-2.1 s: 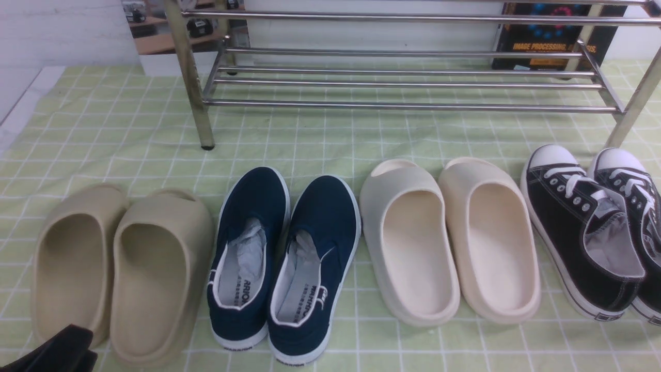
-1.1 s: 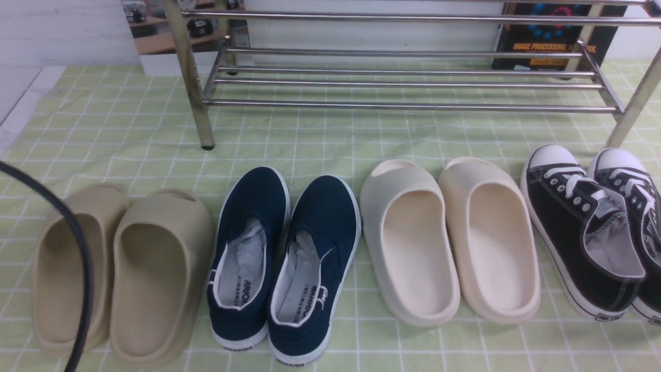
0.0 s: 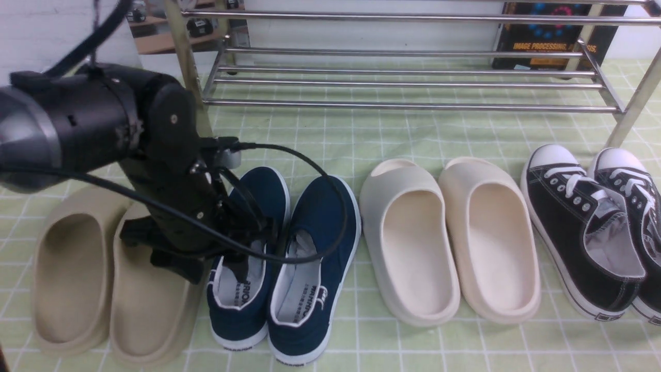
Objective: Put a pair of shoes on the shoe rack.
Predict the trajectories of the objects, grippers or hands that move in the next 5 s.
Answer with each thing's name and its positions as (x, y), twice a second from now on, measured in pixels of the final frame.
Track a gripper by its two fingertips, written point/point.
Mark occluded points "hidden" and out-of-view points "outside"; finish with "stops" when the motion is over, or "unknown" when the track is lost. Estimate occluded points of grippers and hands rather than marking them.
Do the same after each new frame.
navy slip-on shoe: (249, 257) (244, 249) (266, 181) (283, 120) (287, 89) (288, 76) (285, 85) (285, 85) (284, 83) (281, 76) (280, 75)
robot's left gripper: (218, 274)/(258, 272) (234, 291)/(237, 291) (239, 179)/(242, 179) (278, 128)/(280, 127) (283, 100)/(285, 100) (283, 100)/(285, 100) (270, 76)/(292, 70) (285, 67)/(287, 67) (302, 125)/(302, 125) (283, 103)/(283, 103) (260, 88)/(280, 87)

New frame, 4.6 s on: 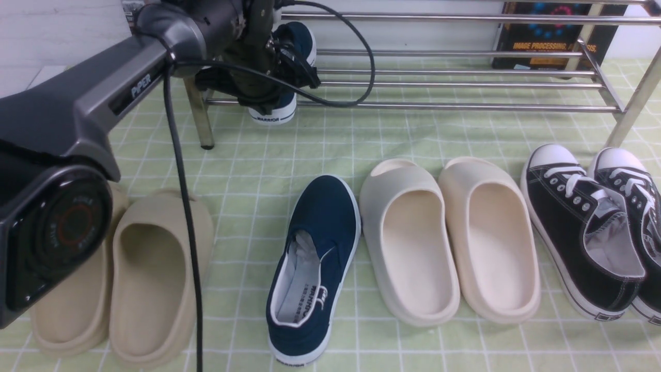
navy slip-on shoe: (313, 270) (313, 270) (313, 270) (313, 270) (313, 270) (315, 239) (326, 138) (357, 95) (336, 70) (340, 62) (341, 65)
robot's left gripper: (284, 105)/(284, 105) (245, 71)/(274, 70) (208, 105)/(247, 102) (270, 280)/(306, 282) (277, 308)/(302, 310) (295, 263)/(296, 263) (311, 157)/(312, 157) (352, 114)/(353, 114) (338, 91)/(339, 91) (342, 83)/(342, 82) (338, 84)/(342, 83)

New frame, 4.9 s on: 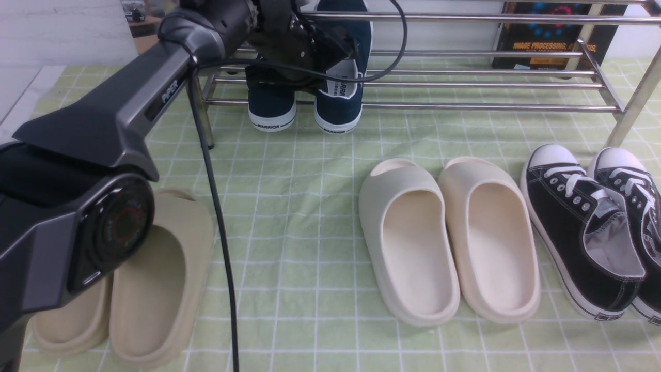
navy slip-on shoe: (341, 60) (340, 79) (340, 79) (340, 75) stops
robot's left gripper: (339, 82)/(341, 81) (328, 70)/(349, 64) (345, 66)/(346, 65) (349, 134)/(349, 134) (353, 112)/(353, 112) (325, 11)/(325, 11) outside (23, 297)/(23, 297) (16, 309)/(16, 309) (17, 289)/(17, 289) (44, 351)/(44, 351)

